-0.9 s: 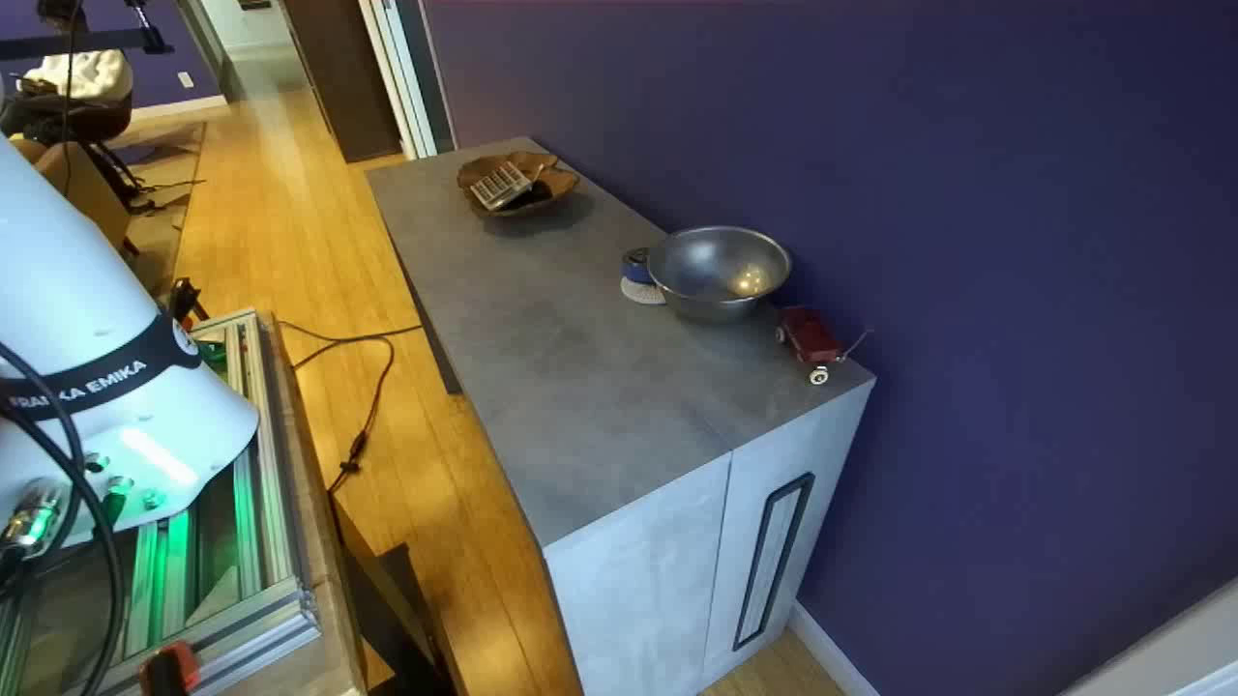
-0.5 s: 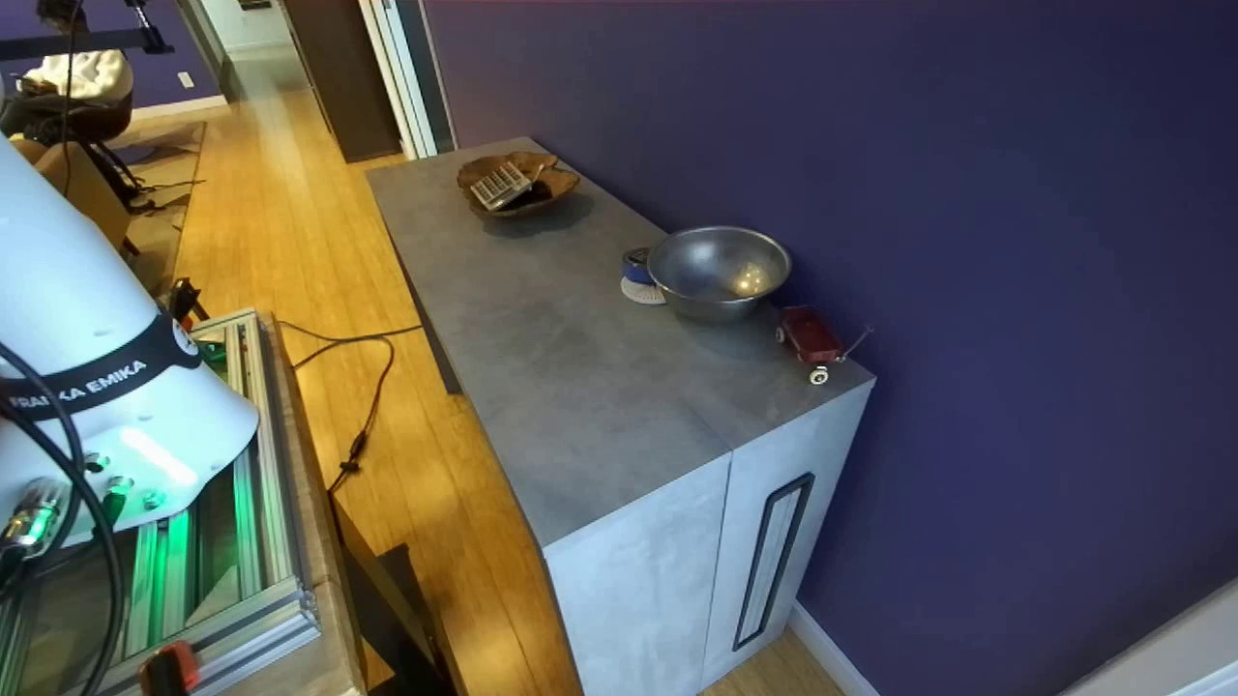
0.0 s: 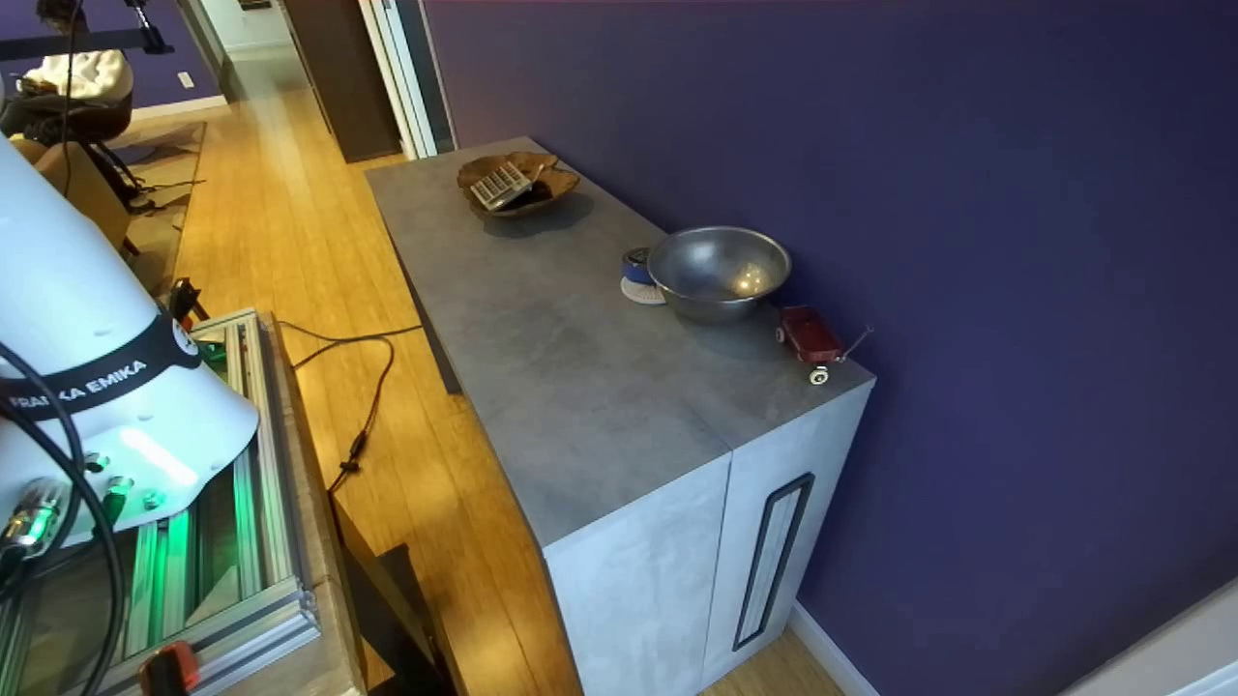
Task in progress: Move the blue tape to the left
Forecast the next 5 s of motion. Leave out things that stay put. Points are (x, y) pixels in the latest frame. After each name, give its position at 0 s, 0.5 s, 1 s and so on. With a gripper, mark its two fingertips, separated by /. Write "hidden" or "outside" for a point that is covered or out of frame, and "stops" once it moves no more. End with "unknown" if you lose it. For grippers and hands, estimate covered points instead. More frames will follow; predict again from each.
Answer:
blue tape roll: (644, 265) (644, 265) (644, 265) (644, 265) (644, 265) (644, 265) (644, 265) (644, 261) (604, 213) (553, 191) (553, 193)
gripper: outside outside (554, 148)/(546, 128) (572, 179)/(568, 157) (578, 231)/(591, 201) (622, 270)/(643, 234) (637, 280)/(653, 257) (634, 273)/(637, 269) (593, 223)/(595, 219) (552, 203)/(553, 199) (553, 203)/(554, 200)

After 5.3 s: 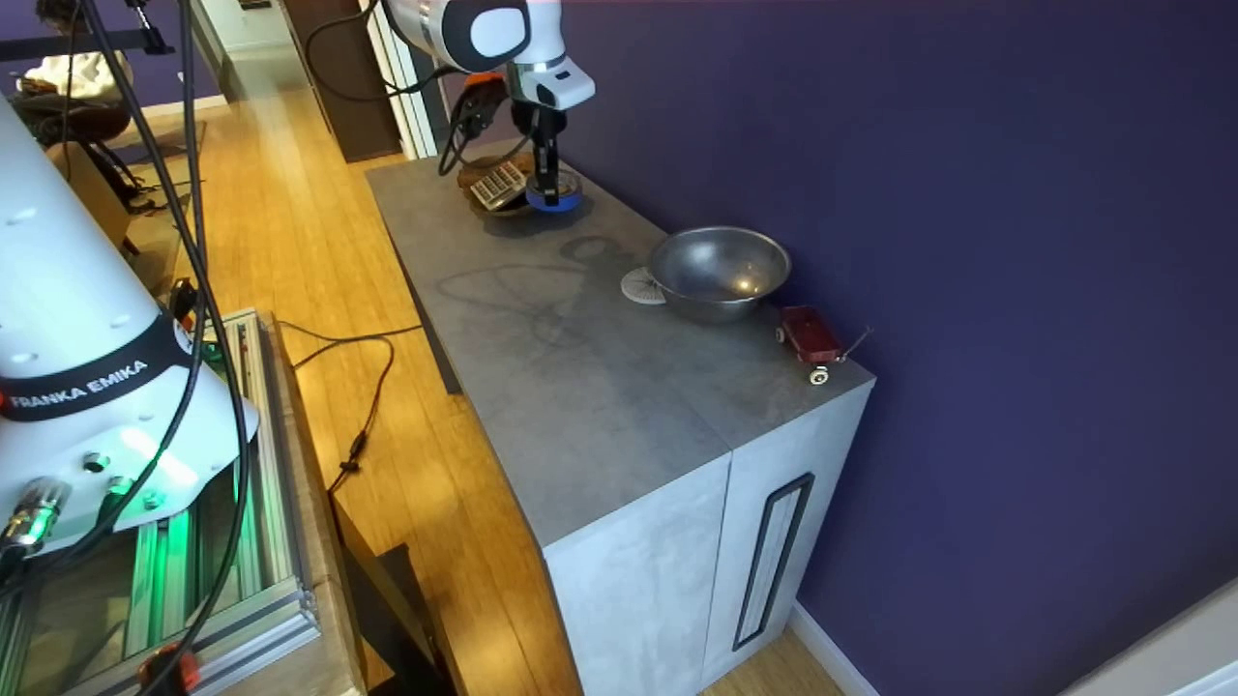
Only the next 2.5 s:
blue tape roll: (553, 193) (504, 150) (465, 134) (431, 137) (409, 153) (420, 179)
gripper: (553, 204)/(553, 200) (514, 159)/(512, 156) (475, 138)/(472, 136) (448, 142)/(445, 140) (425, 150)/(421, 149) (436, 175)/(429, 173)

